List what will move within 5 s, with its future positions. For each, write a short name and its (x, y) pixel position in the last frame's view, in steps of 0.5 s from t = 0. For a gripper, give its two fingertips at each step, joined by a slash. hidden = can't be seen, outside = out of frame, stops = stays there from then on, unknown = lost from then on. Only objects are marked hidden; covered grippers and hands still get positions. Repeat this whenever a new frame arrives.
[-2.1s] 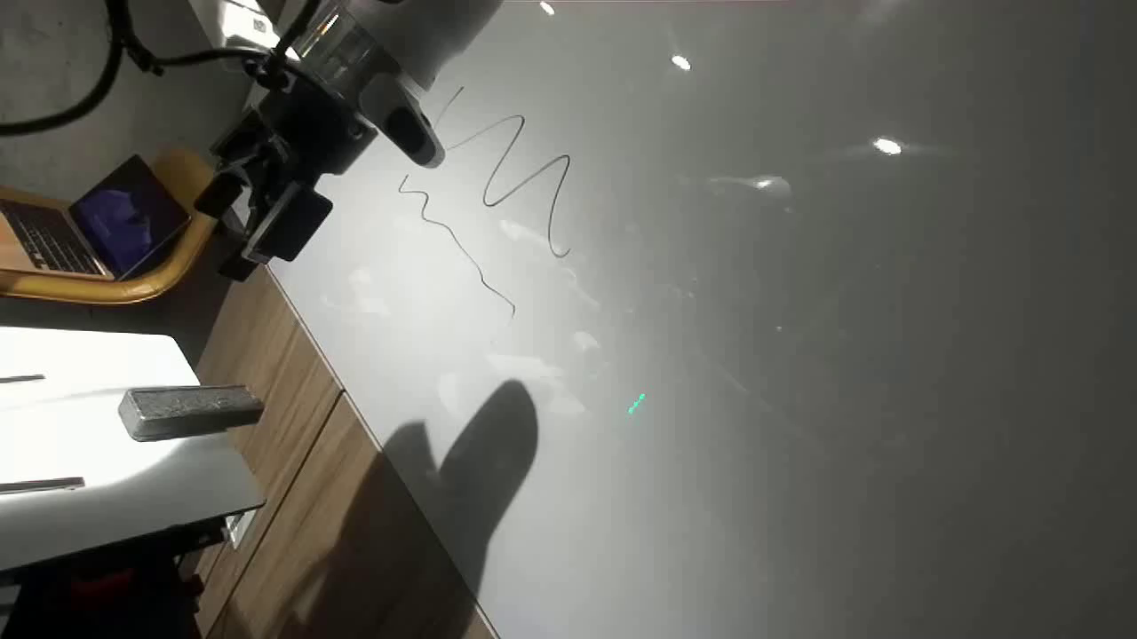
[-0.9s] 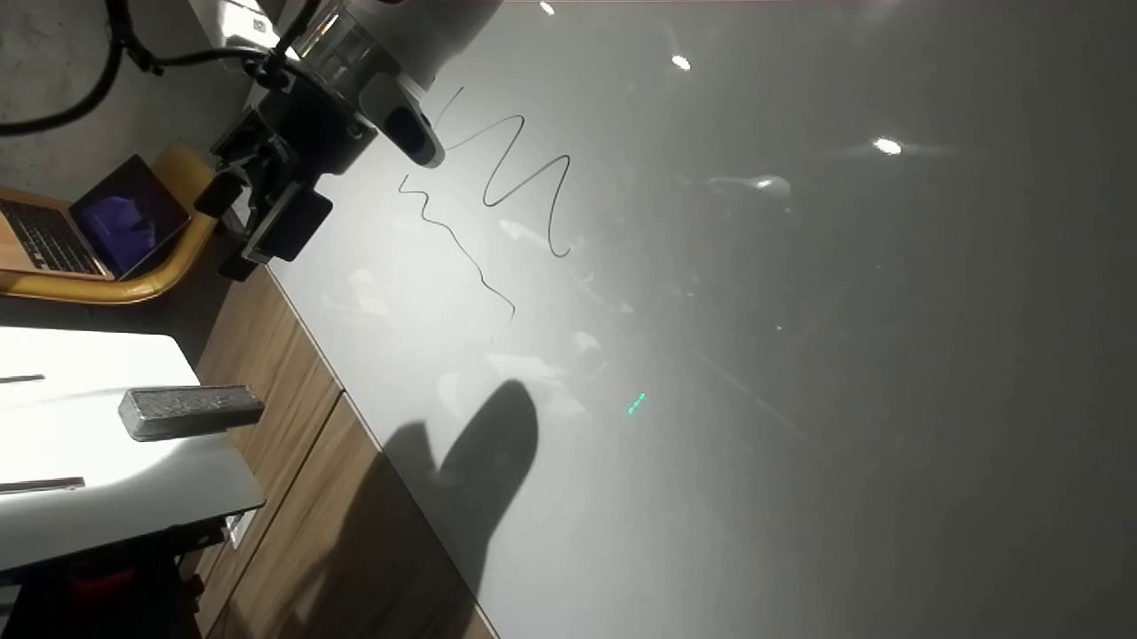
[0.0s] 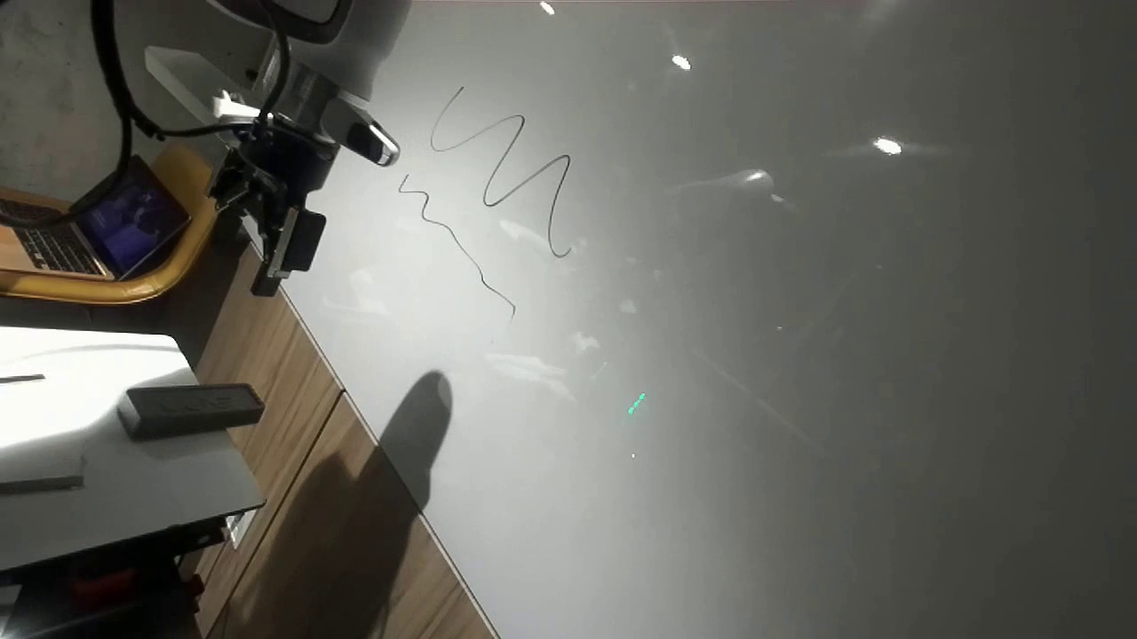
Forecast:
dark whiteboard eraser: (190, 412) (190, 412) (190, 412) (190, 412) (190, 412) (190, 412) (190, 412) (190, 412) (189, 409) (189, 407) (204, 384)
gripper: (261, 293)/(220, 250) (246, 289)/(206, 252) (231, 292)/(192, 255) (225, 337)/(190, 298) (216, 371)/(184, 329) (195, 407)/(164, 361) (201, 427)/(165, 382) (198, 423)/(161, 378) (198, 419)/(160, 375) (191, 425)/(154, 381) (181, 416)/(157, 390)

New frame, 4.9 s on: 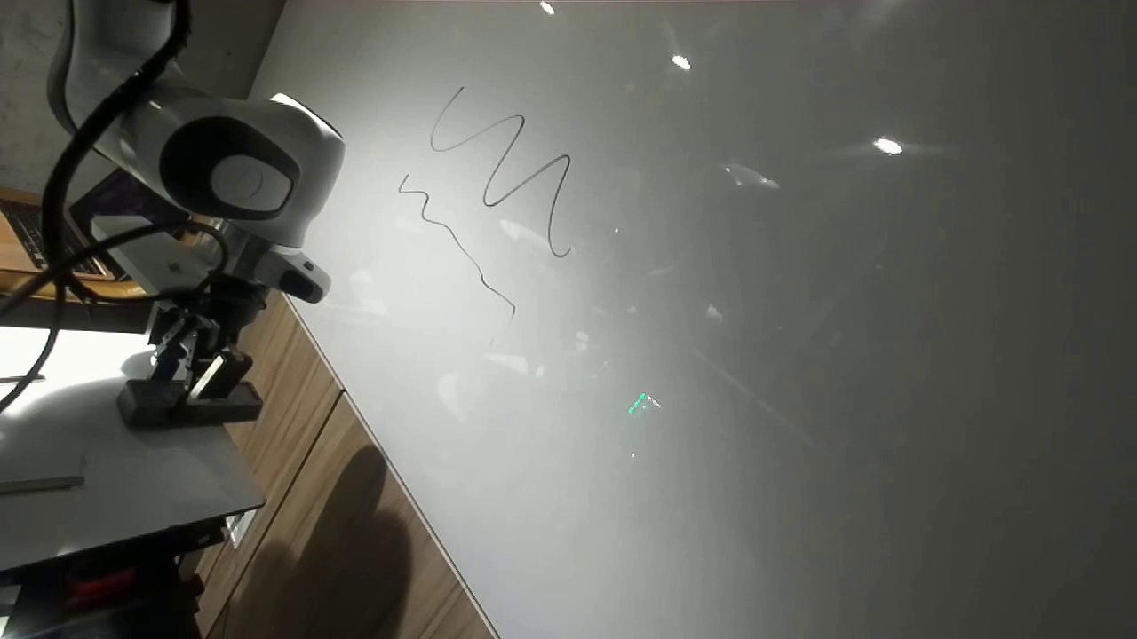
dark whiteboard eraser: (188, 405) (248, 328) (308, 251) (369, 145) (412, 78) (422, 76) (421, 97) (420, 118) (430, 136) (493, 155) (552, 159)
gripper: (181, 418)/(157, 392) (190, 402)/(165, 377) (298, 282)/(268, 268) (374, 151)/(344, 145) (417, 84)/(388, 82) (462, 79)/(435, 80) (468, 114)/(442, 114) (436, 134)/(411, 133) (444, 153)/(419, 152) (511, 168)/(484, 169) (578, 170)/(548, 174)

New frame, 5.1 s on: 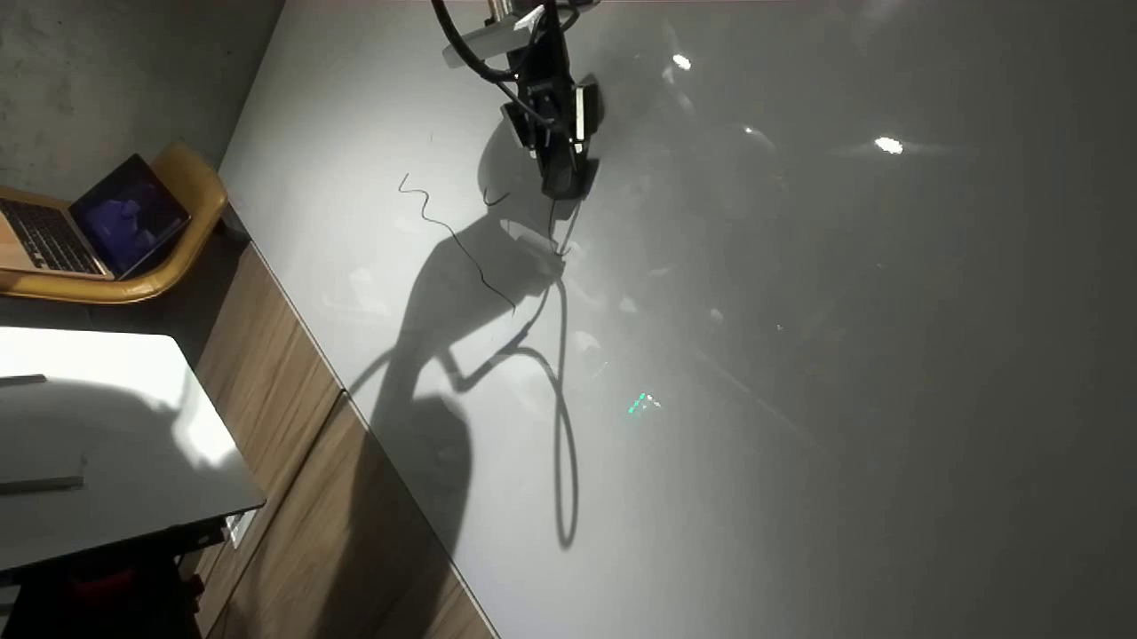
dark whiteboard eraser: (560, 160) (521, 151) (482, 143) (446, 137) (415, 148) (421, 166) (474, 193) (538, 223) (554, 238) (542, 231) (519, 214)
gripper: (581, 170)/(552, 174) (566, 170)/(537, 172) (498, 154)/(472, 155) (464, 152)/(439, 152) (429, 165)/(404, 164) (436, 181)/(411, 181) (494, 209)/(467, 210) (560, 235)/(530, 238) (577, 251)/(546, 253) (580, 254)/(548, 256) (538, 229)/(509, 229)

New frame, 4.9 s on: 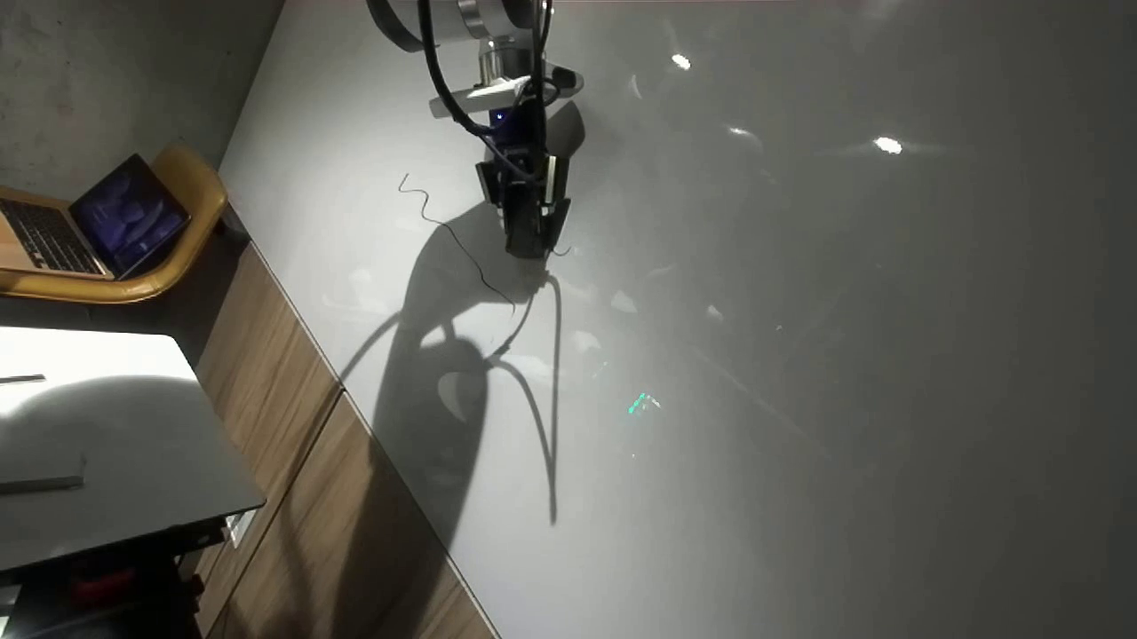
dark whiteboard eraser: (524, 218) (486, 187) (473, 144) (516, 122) (560, 99) (570, 120) (560, 189) (556, 216) (558, 233) (565, 234) (571, 223)
gripper: (545, 233)/(516, 234) (505, 204)/(477, 204) (491, 160)/(464, 161) (534, 118)/(504, 123) (601, 99)/(568, 107) (591, 128)/(559, 134) (577, 207)/(546, 208) (572, 232)/(541, 230) (574, 250)/(543, 247) (584, 250)/(552, 249) (593, 236)/(561, 237)

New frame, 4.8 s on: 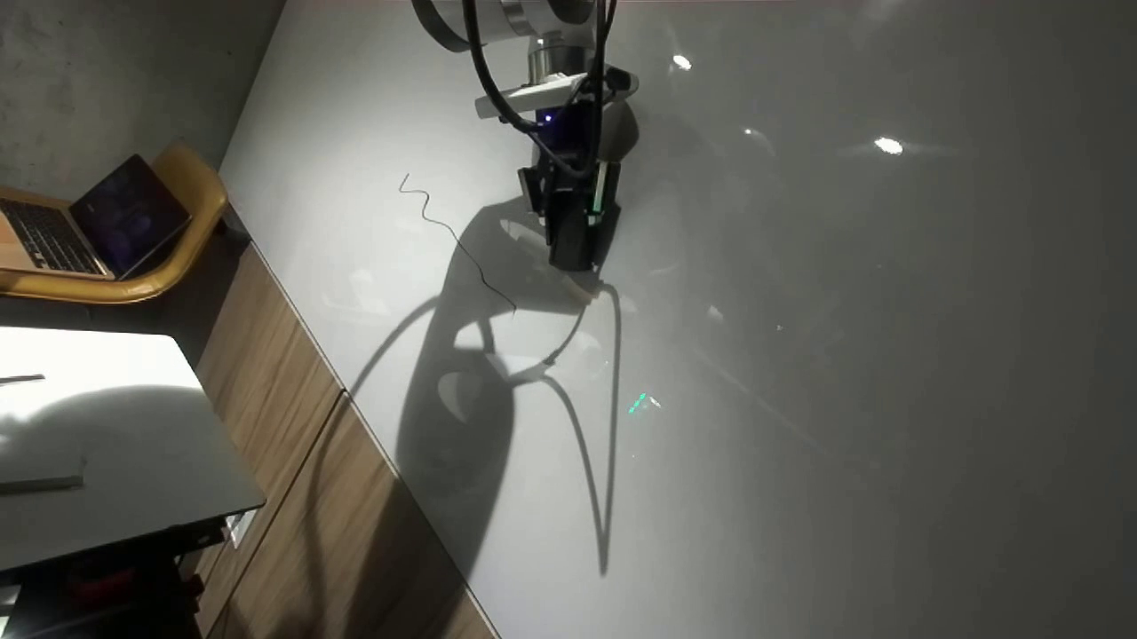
dark whiteboard eraser: (572, 231) (570, 212) (567, 210) (563, 212) (561, 217) (557, 219) (543, 198) (540, 183) (537, 167) (524, 197) (469, 275)
gripper: (590, 244)/(558, 244) (588, 226)/(556, 225) (581, 222)/(551, 221) (581, 223)/(551, 222) (579, 234)/(550, 231) (577, 239)/(548, 235) (559, 213)/(531, 210) (561, 176)/(531, 177) (557, 181)/(527, 181) (543, 212)/(515, 208) (479, 293)/(454, 283)

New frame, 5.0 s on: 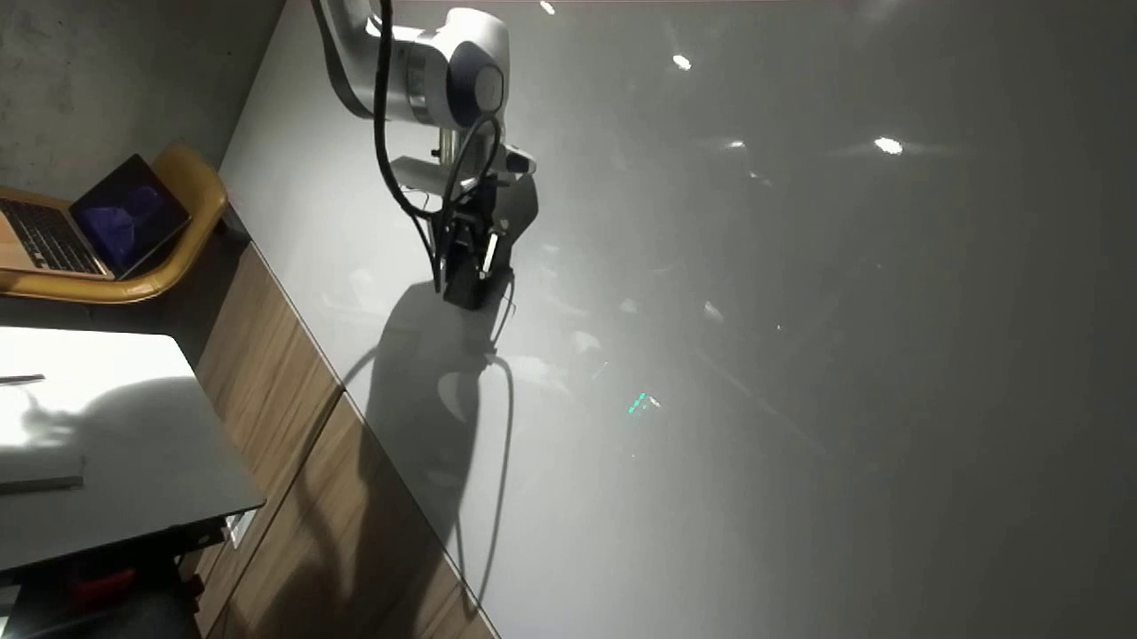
dark whiteboard eraser: (469, 275) (482, 299) (510, 318) (504, 298) (479, 263) (435, 209) (413, 193) (388, 179) (387, 174) (403, 171) (419, 174)
gripper: (479, 293)/(454, 283) (476, 327)/(450, 316) (519, 335)/(492, 324) (549, 332)/(521, 320) (486, 280)/(461, 270) (447, 224)/(421, 216) (426, 208)/(400, 201) (400, 195)/(374, 189) (398, 190)/(372, 185) (415, 185)/(389, 182) (449, 195)/(422, 192)

